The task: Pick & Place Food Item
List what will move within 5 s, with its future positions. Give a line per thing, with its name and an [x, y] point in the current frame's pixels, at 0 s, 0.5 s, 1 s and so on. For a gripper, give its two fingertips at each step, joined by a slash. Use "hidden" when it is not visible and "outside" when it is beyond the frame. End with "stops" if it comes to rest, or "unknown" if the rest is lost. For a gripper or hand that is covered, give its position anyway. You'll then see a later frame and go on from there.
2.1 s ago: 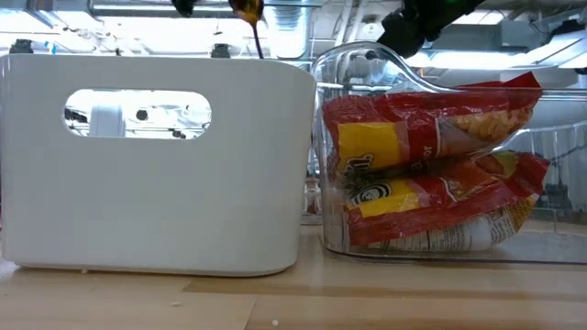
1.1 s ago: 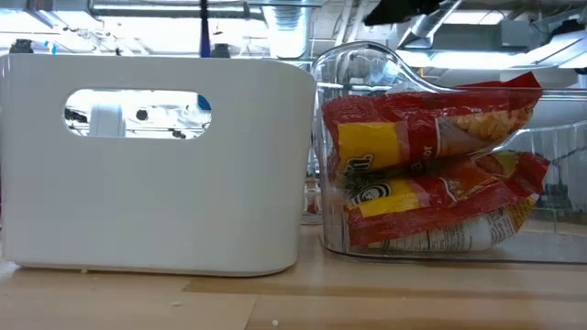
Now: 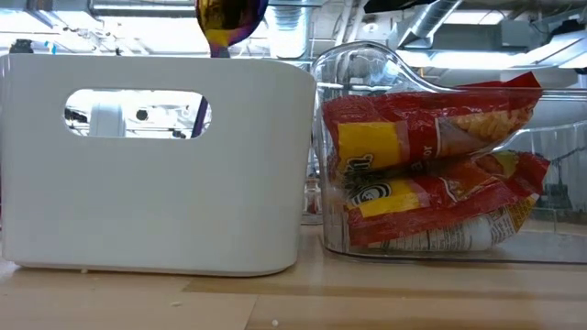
iridescent metal spoon: [211, 81] [215, 95] [215, 95] hidden hidden hidden hidden hidden hidden hidden hidden
robot's left gripper: outside [248, 0]/outside [250, 2]/outside [255, 7]/outside [250, 12]/outside [107, 48]/[76, 27] outside [187, 31]/[194, 36] [180, 80]/[191, 84] [218, 120]/[226, 115] [214, 167]/[221, 167]
robot's right gripper: [367, 10]/[381, 7] [365, 9]/[379, 7] [364, 4]/[377, 1] [364, 3]/[377, 1] [365, 3]/[377, 1] [365, 4]/[377, 1] [364, 6]/[377, 4] [365, 30]/[378, 25] [368, 44]/[381, 38] stops

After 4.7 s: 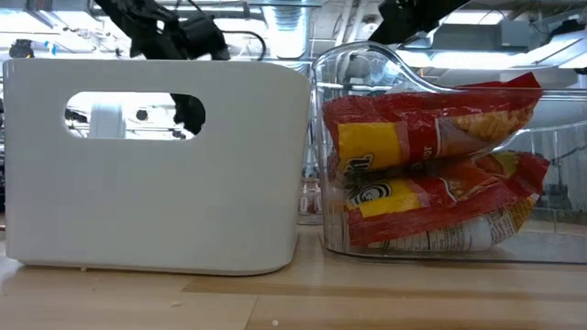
robot's left gripper: [218, 147]/[225, 144] [212, 166]/[219, 166] [201, 160]/[209, 159] [198, 171]/[208, 171] [199, 170]/[208, 170] [201, 167]/[209, 168] [231, 121]/[239, 121] [262, 86]/[266, 80] [277, 77]/[277, 66] [276, 127]/[276, 121] [270, 142]/[271, 137]

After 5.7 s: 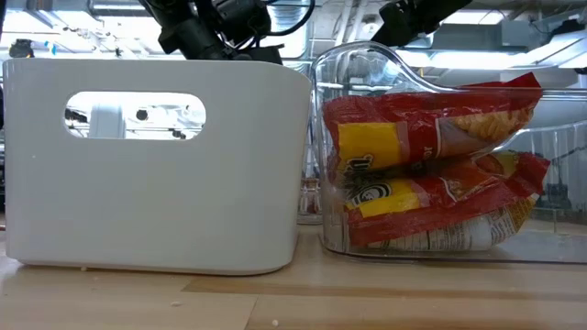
robot's left gripper: [272, 148]/[273, 142] [275, 146]/[274, 141] [280, 119]/[280, 118] [235, 64]/[236, 60] [224, 91]/[227, 87] [236, 60]/[239, 52] [228, 61]/[228, 48] [228, 61]/[229, 49] [231, 55]/[233, 41] [239, 65]/[241, 52] [245, 48]/[243, 30]
robot's right gripper: [370, 46]/[383, 39] [370, 46]/[383, 39] [371, 47]/[383, 40] [371, 48]/[383, 41] [372, 50]/[384, 43] [391, 91]/[405, 83] [423, 131]/[439, 123] [439, 150]/[457, 144] [444, 182]/[465, 183] [437, 183]/[459, 186] [435, 204]/[464, 206]

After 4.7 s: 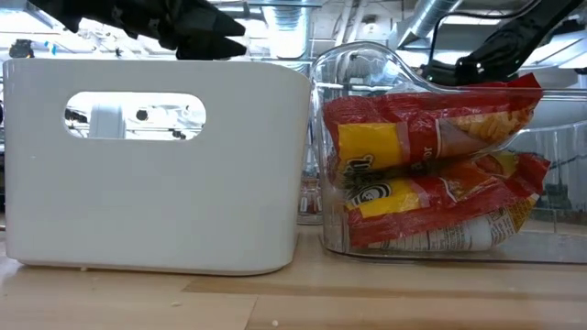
brown spice bottle with black cap: hidden hidden hidden hidden hidden [441, 78] [418, 36] [398, 10] [375, 5] [360, 8] [360, 5]
robot's left gripper: [245, 49]/[243, 32] [244, 49]/[243, 32] [244, 49]/[243, 32] [244, 49]/[242, 32] [252, 48]/[245, 42] outside/[292, 3] outside outside outside outside outside
robot's right gripper: [435, 190]/[459, 192] [437, 208]/[467, 208] [447, 212]/[475, 210] [458, 205]/[484, 202] [442, 144]/[463, 153] [421, 60]/[426, 88] [421, 9]/[411, 53] outside/[390, 24] outside/[365, 10] outside/[363, 21] outside/[363, 12]

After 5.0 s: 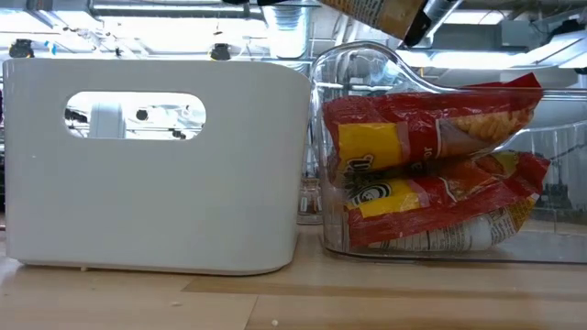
brown spice bottle with black cap: [360, 5] [356, 8] [338, 2] hidden hidden hidden hidden hidden hidden hidden hidden
robot's left gripper: outside outside outside outside outside outside outside outside outside outside [271, 12]/outside
robot's right gripper: outside/[363, 12] outside/[358, 11] outside outside outside outside outside outside outside outside outside

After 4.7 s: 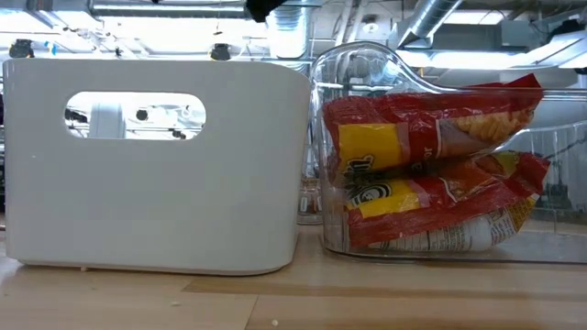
brown spice bottle with black cap: hidden hidden [342, 29] [344, 82] hidden hidden hidden hidden hidden hidden hidden
robot's left gripper: outside [240, 28]/[244, 9] [203, 61]/[202, 45] [198, 65]/[196, 50] [198, 65]/[196, 51] [190, 92]/[185, 84] [191, 97]/[186, 89] [191, 97]/[186, 89] [189, 98]/[182, 92] [196, 92]/[189, 86] [211, 79]/[210, 73]
robot's right gripper: outside outside [356, 4]/[355, 24] [363, 70]/[358, 89] [361, 113]/[354, 126] [346, 126]/[337, 137] [343, 125]/[335, 136] [341, 123]/[330, 134] [339, 20]/[342, 38] [375, 37]/[391, 50] [355, 50]/[371, 67]

